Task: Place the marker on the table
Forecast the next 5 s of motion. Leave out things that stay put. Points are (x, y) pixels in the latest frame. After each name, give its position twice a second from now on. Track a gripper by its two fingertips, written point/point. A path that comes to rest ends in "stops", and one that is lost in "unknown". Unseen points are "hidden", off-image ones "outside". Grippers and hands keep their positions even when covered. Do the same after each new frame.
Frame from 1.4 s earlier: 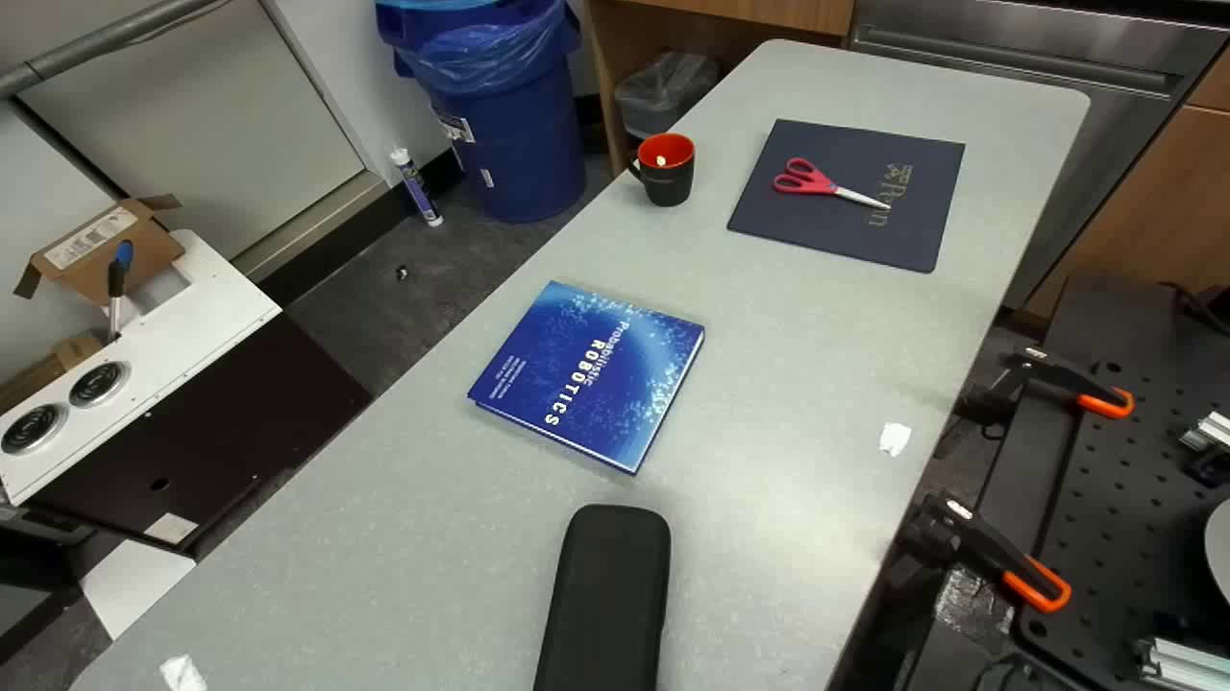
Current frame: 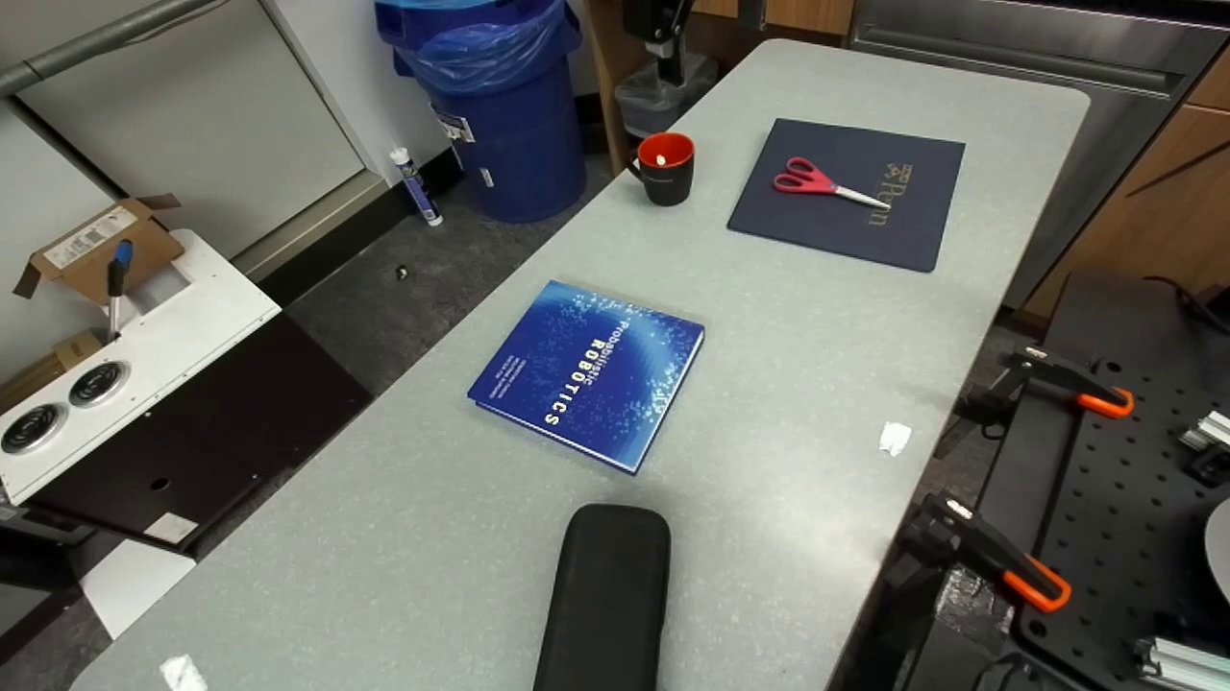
white marker: (665, 175) (665, 175) (665, 175) (665, 175) (665, 175) (665, 175) (665, 175) (660, 163) (647, 128) (650, 124) (708, 170)
gripper: (750, 20)/(678, 73) (748, 68)/(683, 124) (727, 111)/(667, 152) (719, 113)/(659, 152) (710, 130)/(650, 155) (700, 143)/(644, 161) (685, 151)/(651, 160) (671, 160)/(663, 162) (660, 124)/(653, 125) (647, 114)/(639, 118) (724, 145)/(717, 152)

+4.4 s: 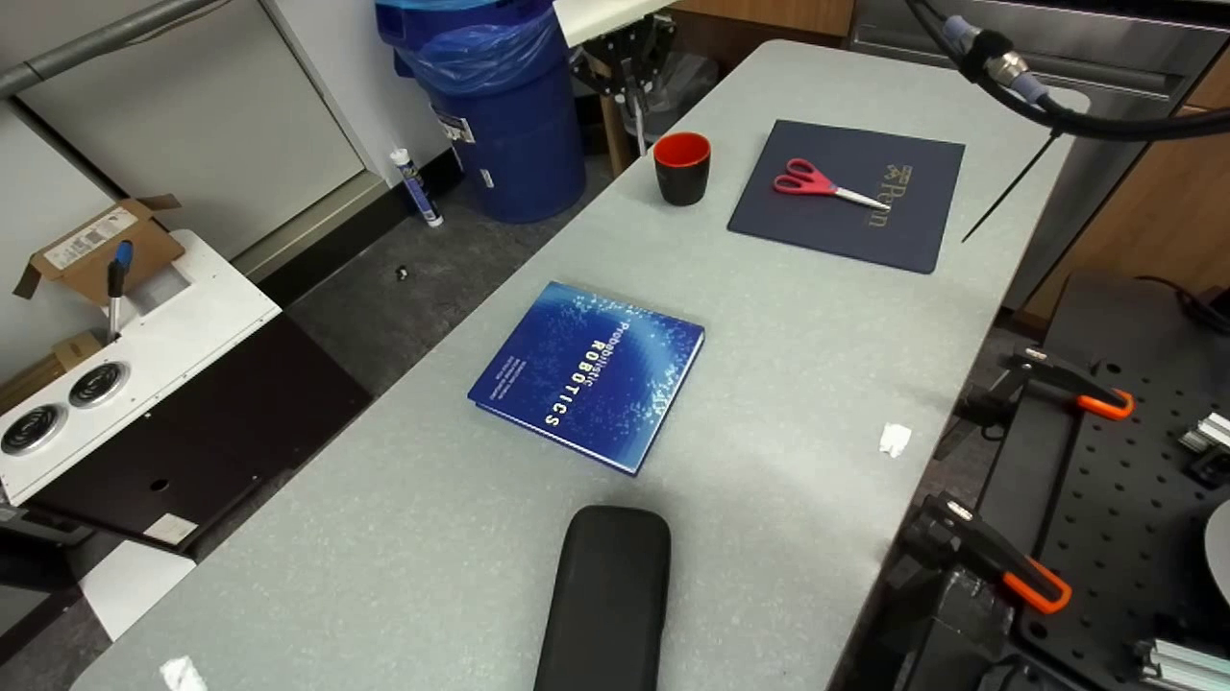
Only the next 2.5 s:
white marker: (636, 115) (702, 159) (732, 213) (714, 229) (703, 238) (703, 238)
gripper: (643, 108)/(635, 112) (710, 140)/(702, 147) (730, 199)/(724, 206) (691, 191)/(671, 209) (678, 161)/(630, 198) (677, 162)/(628, 198)

